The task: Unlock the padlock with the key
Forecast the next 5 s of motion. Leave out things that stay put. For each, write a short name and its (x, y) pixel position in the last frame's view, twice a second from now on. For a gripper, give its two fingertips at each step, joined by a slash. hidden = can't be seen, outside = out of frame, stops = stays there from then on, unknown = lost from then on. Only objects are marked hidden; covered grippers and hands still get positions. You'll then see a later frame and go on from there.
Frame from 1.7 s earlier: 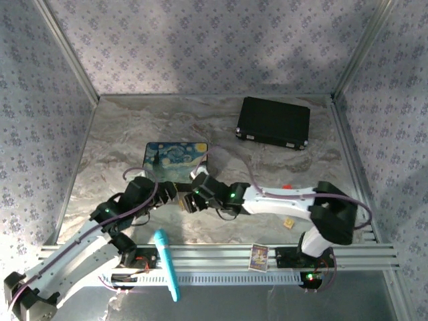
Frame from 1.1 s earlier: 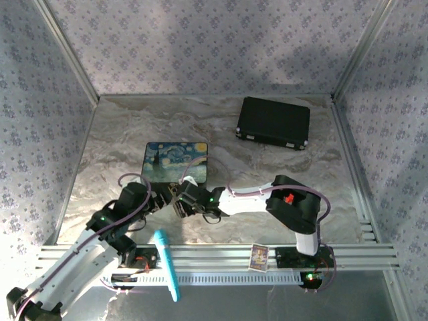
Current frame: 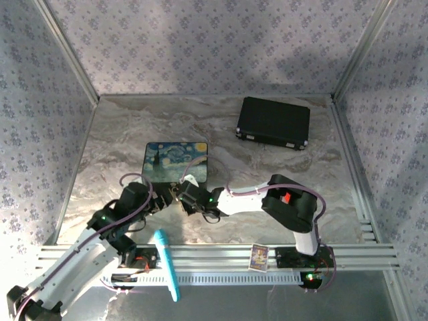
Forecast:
Starry Night painted box: (175, 166) (180, 163) (185, 161) (191, 158) (188, 156) (186, 155) (184, 154) stops
brass padlock with key: (180, 201) (189, 197) (197, 192) (206, 188) (204, 187) (202, 187) (203, 187) (204, 184) (206, 181) stops
robot's left gripper: (149, 205)/(168, 195) (165, 179)/(189, 182) (176, 173)/(192, 184) (178, 176)/(186, 183) (179, 174)/(185, 180) (179, 174)/(185, 180) (180, 174)/(186, 180) (181, 174)/(187, 180) stops
robot's right gripper: (186, 201)/(189, 199) (204, 200)/(208, 198) (208, 197)/(211, 196) (205, 194)/(209, 194) (202, 188)/(205, 189) (201, 185)/(204, 187) (201, 183)/(203, 185) (201, 175)/(202, 177) (204, 171)/(205, 174) stops

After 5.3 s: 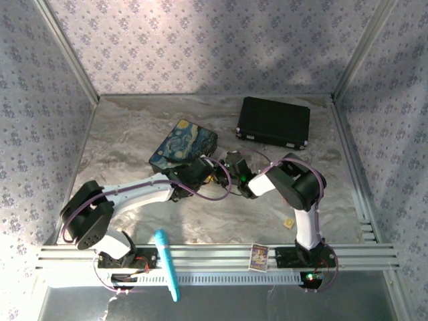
brass padlock with key: (209, 178) (211, 176) (213, 175) (215, 173) (215, 172) (217, 171) (220, 167) (231, 170) (235, 177) (232, 191) (235, 191)
robot's left gripper: (185, 173)/(191, 179) (186, 172)/(192, 177) (187, 171)/(193, 177) (187, 170)/(193, 175) (187, 170)/(193, 175) (186, 170)/(192, 175) (182, 170)/(188, 176) (177, 172)/(184, 179) (172, 176)/(180, 183) stops
robot's right gripper: (206, 168)/(208, 171) (205, 165)/(207, 168) (210, 164)/(211, 167) (211, 164)/(213, 167) (213, 164)/(214, 167) (216, 158)/(217, 161) (220, 159)/(222, 162) (229, 167)/(232, 169) (233, 178)/(237, 180) (228, 193)/(231, 194) (234, 195)/(239, 195)

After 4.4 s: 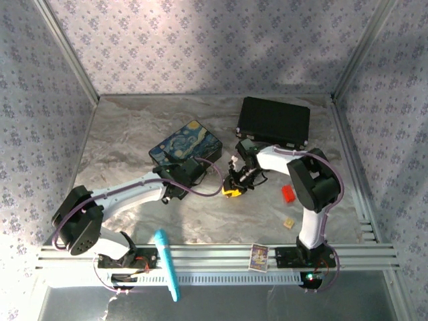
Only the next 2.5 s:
robot's left gripper: (172, 177)/(180, 184) (172, 177)/(180, 184) (169, 172)/(182, 184) (154, 157)/(179, 165) (113, 161)/(140, 156) (103, 169)/(127, 161)
robot's right gripper: (226, 193)/(230, 194) (234, 195)/(238, 195) (237, 194)/(248, 194) (242, 166)/(266, 166) (288, 160)/(313, 163) (293, 158)/(316, 163)

